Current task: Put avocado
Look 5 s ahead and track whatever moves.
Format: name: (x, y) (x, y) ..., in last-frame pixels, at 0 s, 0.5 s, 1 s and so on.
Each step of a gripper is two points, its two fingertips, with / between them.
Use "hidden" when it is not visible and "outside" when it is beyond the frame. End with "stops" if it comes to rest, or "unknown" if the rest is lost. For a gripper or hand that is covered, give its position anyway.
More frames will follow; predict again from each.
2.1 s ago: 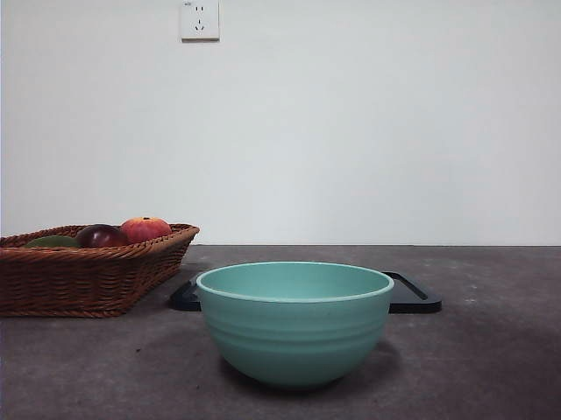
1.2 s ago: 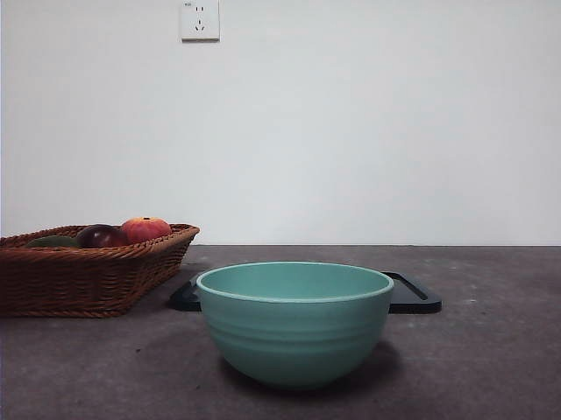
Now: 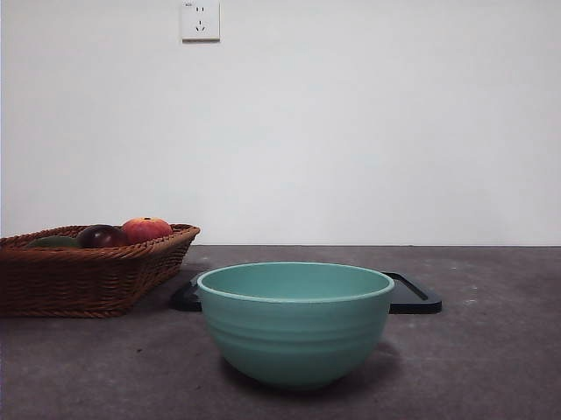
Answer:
green avocado: (54, 258) (54, 258) (54, 258) (54, 258) (54, 258) (54, 258) (54, 258) (59, 224) (123, 139) (260, 159) (303, 266)
left gripper: outside outside outside outside (0, 144)/(77, 123) (6, 237)/(94, 223) (26, 283)/(94, 277) (33, 245)/(87, 247) (90, 154)/(154, 154) (221, 176)/(296, 175) (262, 284)/(336, 292)

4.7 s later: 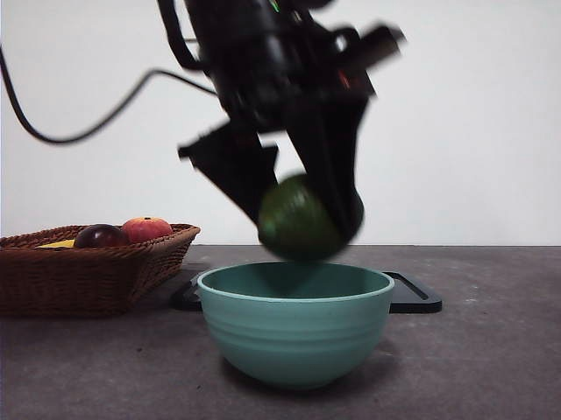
green avocado: (309, 217) (299, 295) (294, 308) (293, 312) (294, 312) (294, 312) (294, 312) (291, 295) (288, 240) (279, 254) (277, 257)
teal bowl: (295, 324) (295, 324) (288, 322) (292, 325) (293, 325) (293, 325) (293, 325) (299, 307) (292, 245) (283, 260) (280, 263)
left gripper: (268, 233)/(347, 236) (258, 315)/(330, 325) (247, 321)/(349, 323) (237, 134)/(347, 87) outside outside outside outside outside outside outside
right gripper: outside outside outside outside (438, 0)/(526, 18) (375, 146)/(473, 172) (345, 280)/(424, 295) (355, 300)/(385, 297) (340, 243)/(347, 239) (318, 254)/(347, 262) (357, 96)/(428, 106)

